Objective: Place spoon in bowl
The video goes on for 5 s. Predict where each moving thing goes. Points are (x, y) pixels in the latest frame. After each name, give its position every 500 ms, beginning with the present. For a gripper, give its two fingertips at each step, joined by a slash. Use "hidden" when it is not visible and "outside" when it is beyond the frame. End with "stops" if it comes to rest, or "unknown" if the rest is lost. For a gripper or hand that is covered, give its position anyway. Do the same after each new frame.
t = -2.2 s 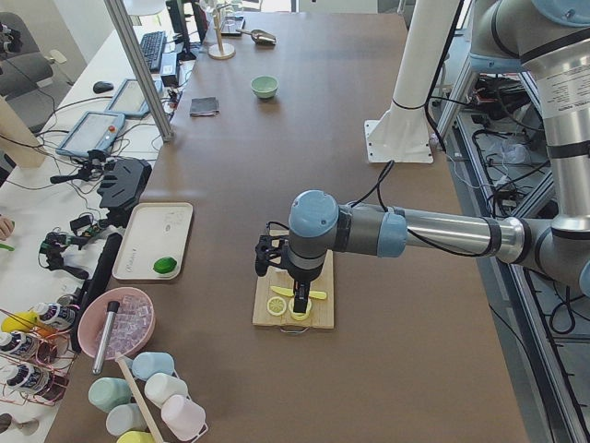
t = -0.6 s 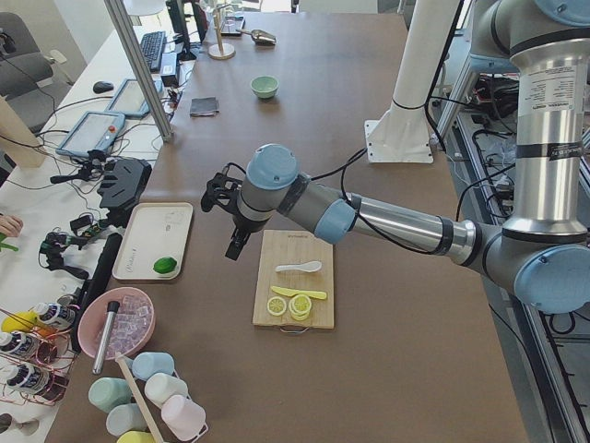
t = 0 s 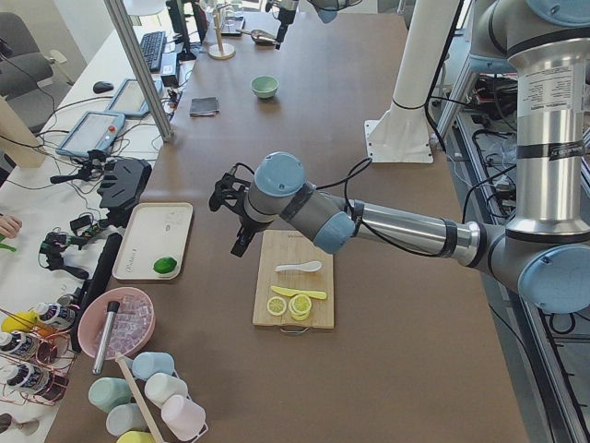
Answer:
green bowl: (265, 87) (264, 91) (264, 95) (264, 99) (273, 114) (283, 130) (289, 138) stops
robot's left gripper: (237, 249)/(252, 220) (238, 250)/(253, 222) (239, 253)/(254, 224) (239, 254)/(253, 226) (239, 254)/(253, 226) (239, 254)/(254, 225) (256, 250)/(261, 220) (280, 262)/(278, 235) (283, 274)/(281, 250) (283, 277)/(283, 259) (286, 272)/(286, 258)
robot's right gripper: (276, 50)/(279, 43) (268, 79)/(273, 73) (269, 88)/(271, 85) (266, 95)/(266, 95) (280, 121)/(280, 121) (291, 133)/(295, 131) (273, 105)/(280, 97) (266, 57)/(269, 49) (271, 28)/(270, 21) stops

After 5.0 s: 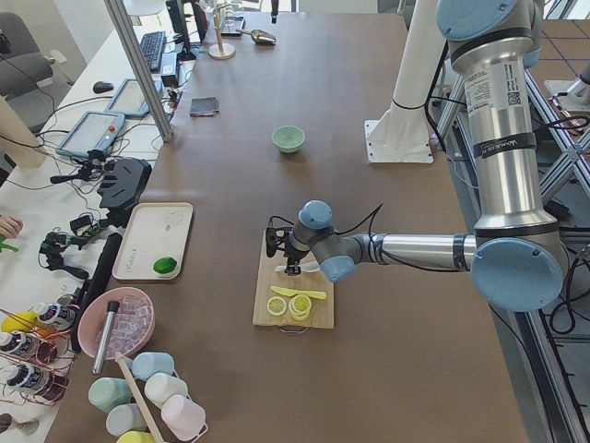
white spoon: (301, 267) (301, 267) (298, 250) (286, 206) (274, 161) (278, 151) (281, 142) stops
robot's left gripper: (286, 272)/(286, 258) (287, 273)/(286, 262) (285, 257)/(285, 253) (269, 212)/(268, 208) (265, 157)/(264, 154) (273, 135)/(272, 131) (280, 142)/(275, 126) (277, 151)/(274, 133) (252, 171)/(257, 154) (245, 228)/(257, 204) (268, 270)/(275, 241)
robot's right gripper: (272, 25)/(271, 18) (272, 24)/(271, 17) (272, 24)/(272, 17) (274, 25)/(274, 18) (276, 25)/(276, 17) (276, 24)/(276, 17) (276, 24)/(276, 17) (285, 22)/(285, 14) (295, 10)/outside outside outside

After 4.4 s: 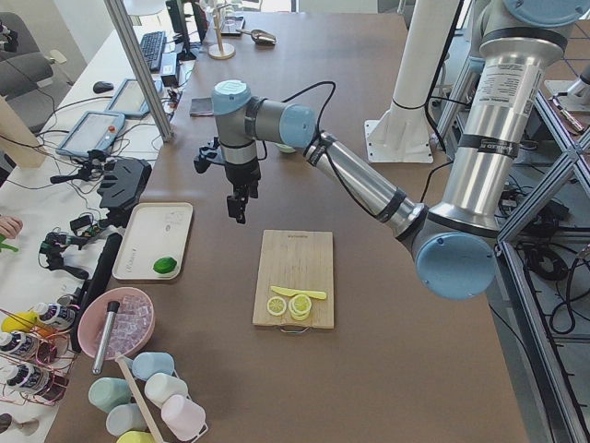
robot's left gripper: (242, 220)/(254, 197) (265, 265)/(274, 237) (286, 297)/(292, 266) (294, 315)/(299, 281) (295, 326)/(298, 291) stops
robot's right gripper: outside outside (307, 6)/outside stops

